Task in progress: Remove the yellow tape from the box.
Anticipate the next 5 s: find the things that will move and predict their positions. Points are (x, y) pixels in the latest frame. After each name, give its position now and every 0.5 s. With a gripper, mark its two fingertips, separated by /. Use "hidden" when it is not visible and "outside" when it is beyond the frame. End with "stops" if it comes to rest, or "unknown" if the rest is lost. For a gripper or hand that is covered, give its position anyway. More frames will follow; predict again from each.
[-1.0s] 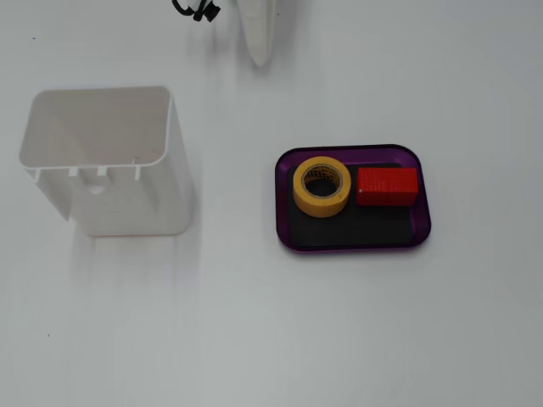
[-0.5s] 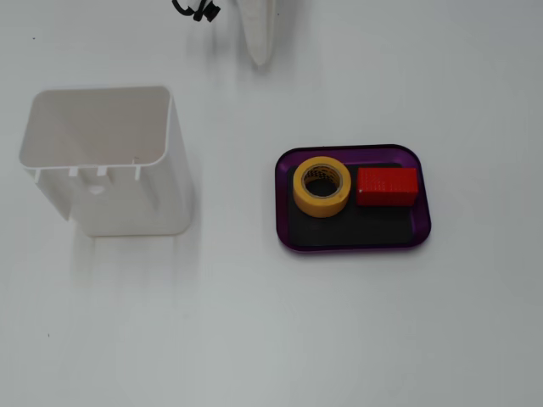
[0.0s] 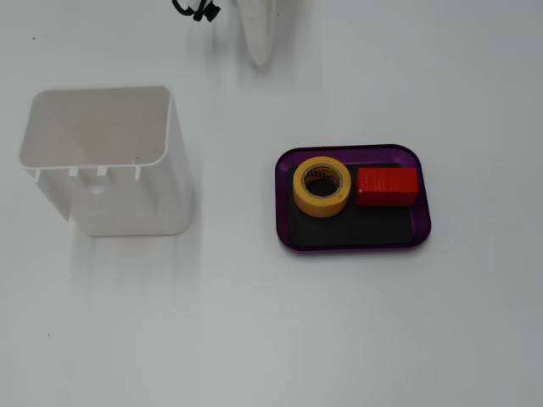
yellow tape roll: (322, 187) (322, 187) (322, 187) (322, 187) (322, 187) (323, 185) (331, 174) (324, 154) (308, 128) (291, 101) (288, 96)
white robot gripper: (260, 65)/(262, 61) (254, 60)/(256, 56) (301, 87)/(299, 80) (328, 132)/(314, 108) (331, 170)/(314, 139) (332, 182)/(318, 154) (332, 167)/(325, 155) (322, 146)/(319, 140) (306, 121)/(304, 114) (289, 96)/(289, 89) (286, 95)/(285, 78)

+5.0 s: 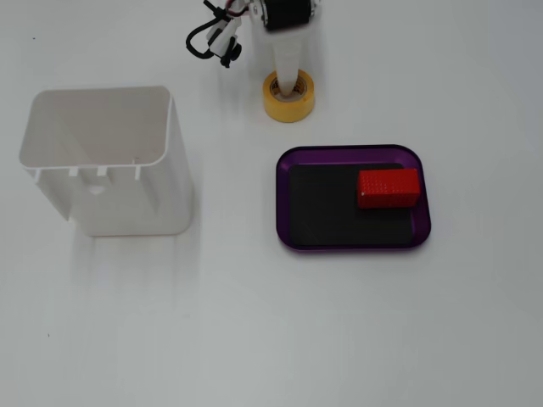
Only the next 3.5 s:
white robot gripper: (286, 95)/(285, 78) (292, 81)/(290, 70) outside (291, 61)/(290, 56) (284, 73)/(285, 65) stops

